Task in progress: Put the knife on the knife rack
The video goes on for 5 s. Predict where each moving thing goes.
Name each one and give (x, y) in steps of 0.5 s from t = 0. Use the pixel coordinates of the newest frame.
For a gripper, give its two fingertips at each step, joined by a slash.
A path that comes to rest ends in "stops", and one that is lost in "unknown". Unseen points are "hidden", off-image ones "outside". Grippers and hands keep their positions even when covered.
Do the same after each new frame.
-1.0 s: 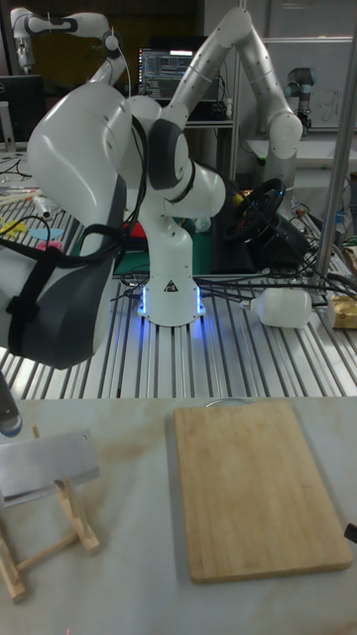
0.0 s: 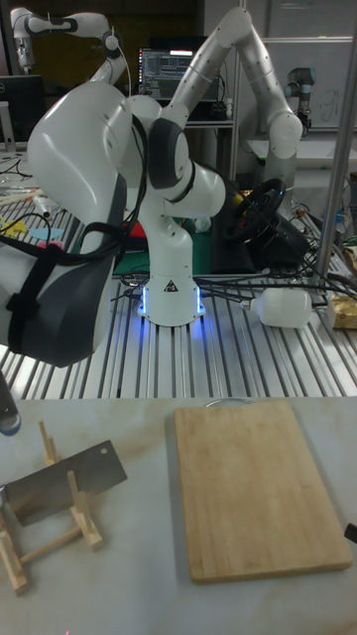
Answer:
robot gripper: outside outside outside outside outside outside outside outside (47, 384)/(54, 387) (53, 376)/(61, 378) (57, 371)/(66, 372)

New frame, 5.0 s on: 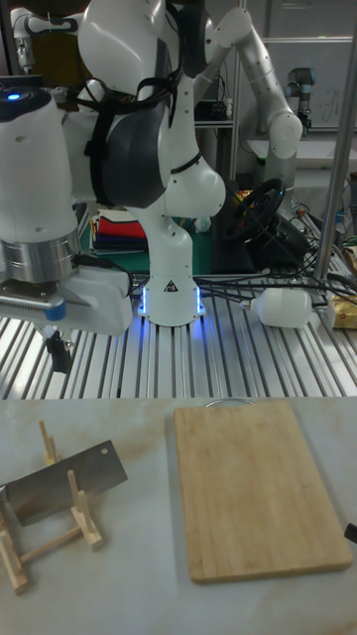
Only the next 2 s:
robot gripper: (57, 371)/(66, 372) (59, 371)/(67, 372) (72, 365)/(80, 365) (102, 351)/(110, 351) (132, 337)/(140, 337)

